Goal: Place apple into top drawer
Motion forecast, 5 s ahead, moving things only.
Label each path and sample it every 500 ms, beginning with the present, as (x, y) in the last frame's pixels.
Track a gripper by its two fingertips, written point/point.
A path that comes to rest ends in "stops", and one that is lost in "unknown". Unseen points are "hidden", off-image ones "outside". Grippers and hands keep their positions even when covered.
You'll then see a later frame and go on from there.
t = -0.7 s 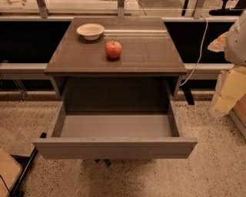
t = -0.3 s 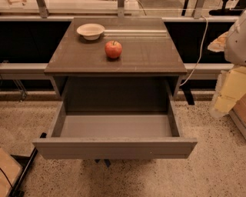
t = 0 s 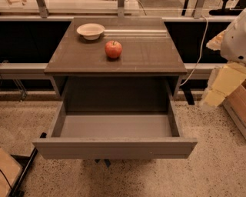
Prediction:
robot gripper with yellow fingers: (206, 108)/(204, 99) (174, 86)/(173, 80) (163, 78)/(162, 73) (140, 77)/(141, 69) (127, 75)/(130, 66) (118, 74)/(125, 62) (109, 72)/(119, 58) (101, 64)/(116, 48) (96, 60)/(111, 44) (93, 57)/(107, 43) (98, 57)/(109, 45)

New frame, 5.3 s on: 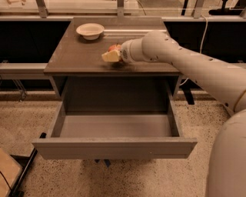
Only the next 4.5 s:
red apple: (117, 53) (120, 62) (123, 78) (123, 82) (114, 89) (112, 102) (111, 111) (111, 117) (111, 118) (113, 120)
robot gripper with yellow fingers: (103, 57)/(113, 47) (108, 67)/(117, 56) (113, 85)/(120, 72) (113, 90)/(120, 75) (106, 98)/(112, 82) (104, 110)/(110, 95) (103, 119)/(110, 105) (103, 124)/(111, 110) (102, 125)/(111, 110) (101, 128)/(115, 107)

